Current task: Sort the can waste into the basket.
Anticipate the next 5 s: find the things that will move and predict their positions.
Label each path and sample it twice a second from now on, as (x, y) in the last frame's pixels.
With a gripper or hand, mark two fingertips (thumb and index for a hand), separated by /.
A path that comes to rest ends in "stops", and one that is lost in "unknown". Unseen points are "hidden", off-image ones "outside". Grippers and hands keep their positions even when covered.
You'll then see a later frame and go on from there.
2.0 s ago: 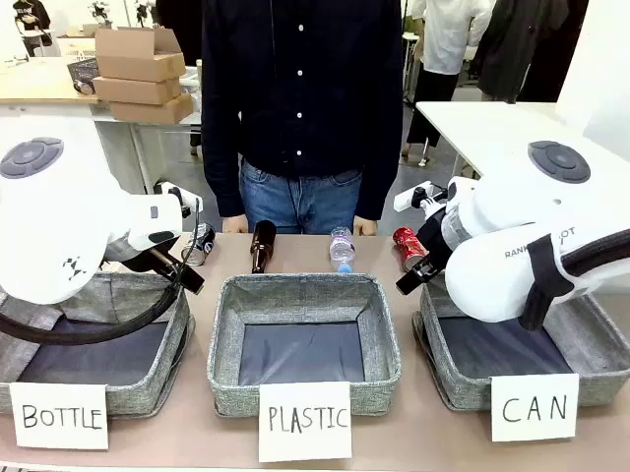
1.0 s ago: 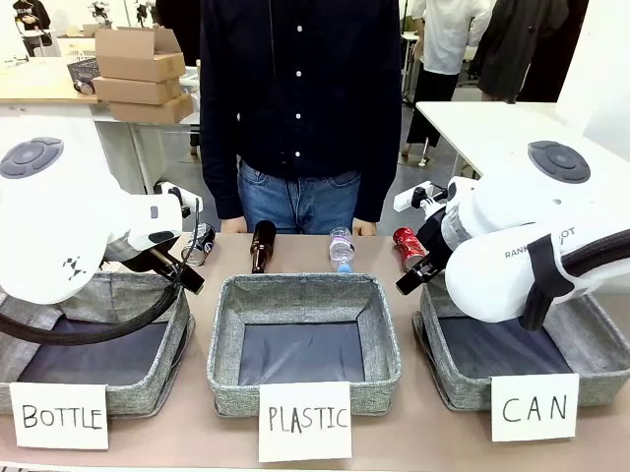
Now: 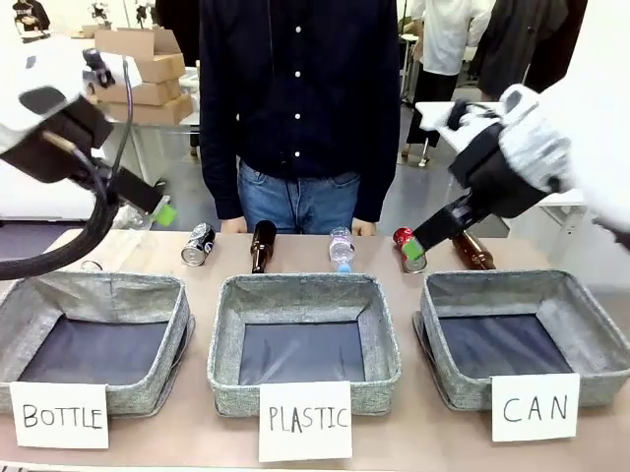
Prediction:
dark brown glass bottle: (263, 245) (263, 245) (263, 245) hidden hidden hidden (169, 220) (112, 306) (93, 345) (100, 351) (104, 353)
hand on the left: (244, 236)/(235, 246) (243, 236)/(235, 246) (261, 203)/(245, 215) (265, 125)/(251, 133) (266, 36)/(256, 38) (246, 47)/(229, 48) (207, 163)/(167, 169) (128, 299)/(85, 306) (110, 300)/(55, 309) (213, 248)/(194, 258) (241, 237)/(232, 247)
hand on the right: (354, 236)/(362, 246) (353, 236)/(361, 246) (352, 236)/(360, 246) (352, 236)/(360, 246) (353, 236)/(361, 246) (353, 236)/(361, 245) (353, 235)/(361, 244) (354, 232)/(362, 239) (357, 233)/(365, 239) (350, 233)/(358, 241) (342, 227)/(350, 235)
robot's left gripper: (161, 217)/(122, 197) (78, 166)/(90, 187) (104, 140)/(125, 186) (65, 121)/(98, 172) (71, 124)/(103, 174) stops
robot's right gripper: (445, 233)/(408, 252) (530, 188)/(530, 150) (564, 144)/(590, 78) (571, 154)/(596, 88) (560, 166)/(573, 106) (475, 207)/(440, 191) (491, 231)/(452, 223) (447, 222)/(412, 219) (430, 246)/(397, 247) (421, 252)/(402, 253) (412, 253)/(409, 253)

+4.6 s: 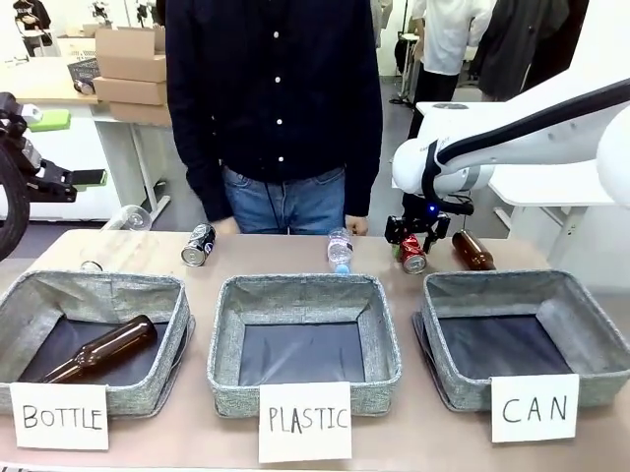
red soda can: (409, 249) (418, 239) (426, 228) (434, 218) (523, 260) (551, 291) (531, 301) (492, 321) (484, 326) stops
small plastic bottle with blue cap: (342, 250) (342, 250) (342, 250) (342, 250) (335, 229) (326, 197) hidden (298, 49) (304, 277) (311, 348) (312, 347)
hand on the right: (348, 233)/(356, 241) (341, 226)/(348, 234) (334, 219)/(339, 227) (327, 211)/(331, 220) (316, 218)/(347, 232) (308, 200)/(341, 212) outside (275, 47)/(310, 15) (296, 242)/(316, 266) (314, 279)/(326, 303) (343, 233)/(351, 239)
robot's right gripper: (423, 249)/(400, 250) (413, 253)/(408, 253) (422, 251)/(405, 252) (439, 222)/(422, 223) (544, 281)/(541, 285) (549, 293)/(546, 301) (549, 288)/(545, 298) (544, 280)/(537, 288) (528, 213)/(545, 178) (523, 217)/(537, 182) (526, 218)/(540, 184)

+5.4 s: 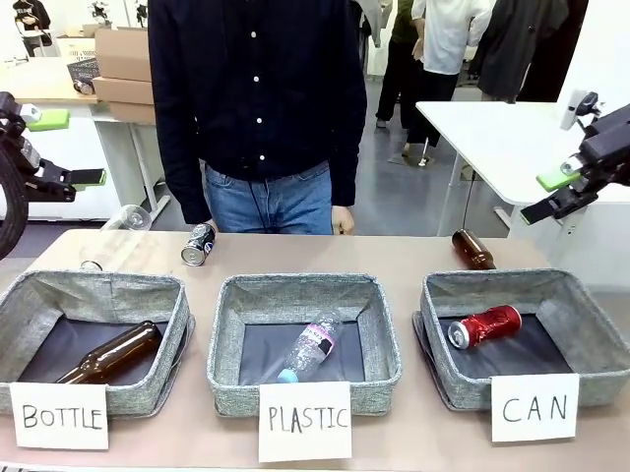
black soda can: (199, 244) (199, 244) (199, 244) (199, 244) (199, 244) (199, 244) (199, 244) (199, 244) (199, 245) (201, 234) (198, 229)
hand on the left: (217, 235)/(207, 247) (220, 235)/(211, 247) (224, 235)/(214, 247) (228, 236)/(218, 247) (232, 236)/(222, 247) (236, 236)/(226, 247) stops
hand on the right: (336, 233)/(344, 239) (331, 191)/(340, 196) (325, 150)/(335, 154) (320, 108)/(331, 111) (315, 67)/(327, 68) (310, 25)/(323, 26) (308, 0)/(322, 0) stops
robot's left gripper: (71, 124)/(103, 173) (174, 160)/(153, 188) (183, 206)/(147, 217) (183, 206)/(147, 217) (180, 212)/(143, 221) (186, 213)/(150, 221) (205, 223)/(172, 226) (217, 246)/(185, 246) (209, 247)/(189, 247) (211, 245)/(195, 245) (222, 215)/(206, 218)

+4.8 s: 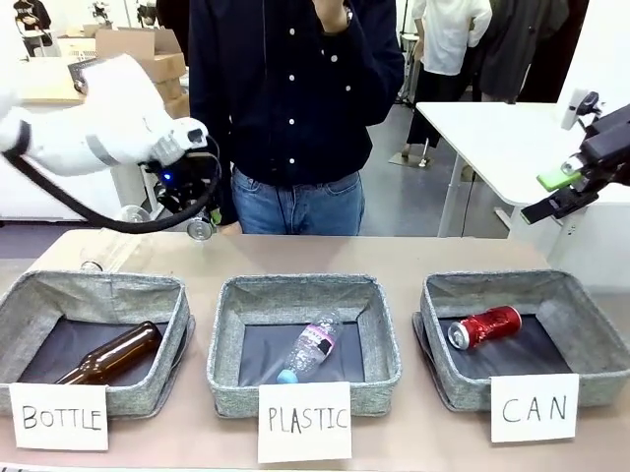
black soda can: (202, 217) (191, 245) (205, 241) (394, 243) (505, 266) (514, 274) (537, 348) (531, 348) (525, 339) stops
hand on the left: (240, 237)/(230, 247) (241, 237)/(231, 247) (241, 237)/(231, 247) outside outside outside outside (241, 237)/(231, 247) (249, 182)/(240, 190) (262, 91)/(254, 95) (276, 0)/(268, 0)
robot's left gripper: (216, 221)/(200, 224) (200, 266)/(191, 264) (218, 237)/(206, 238) (414, 250)/(403, 239) (538, 280)/(525, 262) (538, 290)/(512, 255) (534, 292)/(511, 260) (493, 300)/(468, 270) (355, 253)/(331, 250) (190, 169)/(181, 206) (88, 130)/(102, 183)
robot's right gripper: (527, 217)/(541, 183) (527, 216)/(541, 182) (528, 215)/(542, 181) outside outside outside outside outside (615, 206)/(619, 174) (514, 178)/(518, 138) (512, 153)/(518, 103)

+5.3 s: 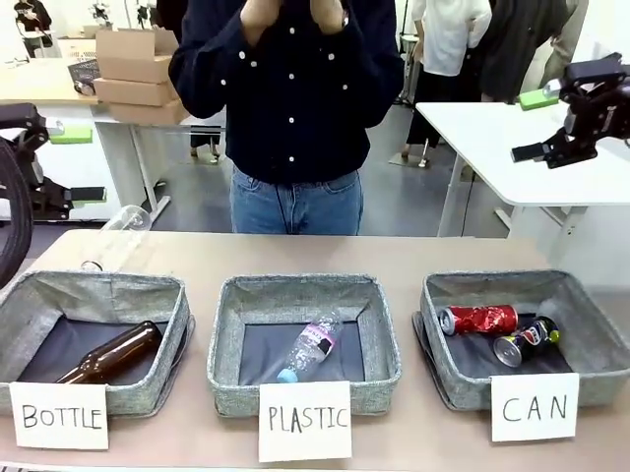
brown glass bottle: hidden (223, 66) (59, 334) (72, 350) stops
hand on the left: (280, 0)/(270, 0) (230, 70)/(210, 58) (63, 338)/(29, 328) (175, 248)/(154, 254) (225, 213)/(218, 224) (203, 235)/(185, 244) (180, 234)/(148, 240) (157, 232)/(110, 236) (190, 155)/(151, 157) (236, 58)/(212, 59) (272, 85)/(251, 92)
hand on the right: (308, 0)/(320, 0) (336, 202)/(344, 215) (355, 231)/(363, 235) (349, 232)/(357, 238) (338, 233)/(346, 240) (335, 233)/(344, 241) (341, 234)/(350, 243) (346, 235)/(355, 245) (349, 235)/(358, 245) stops

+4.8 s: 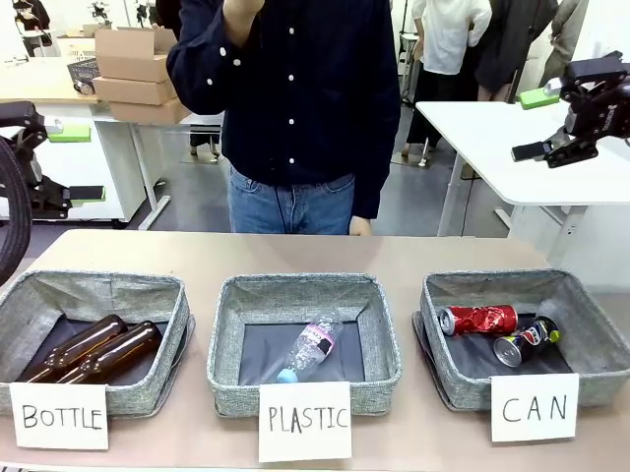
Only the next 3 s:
small plastic bottle with blue cap: (312, 347) (312, 347) (319, 346) (331, 345) stops
hand on the left: (264, 0)/(248, 0) (284, 211)/(254, 230) (285, 256)/(261, 277) (273, 188)/(267, 204) (228, 224)/(220, 235) (217, 238)/(208, 248) (218, 239)/(209, 249)
hand on the right: (352, 236)/(360, 246) (355, 234)/(362, 242) (355, 234)/(363, 241) (354, 235)/(361, 243) (345, 233)/(353, 240) (337, 234)/(345, 241) (343, 235)/(351, 243)

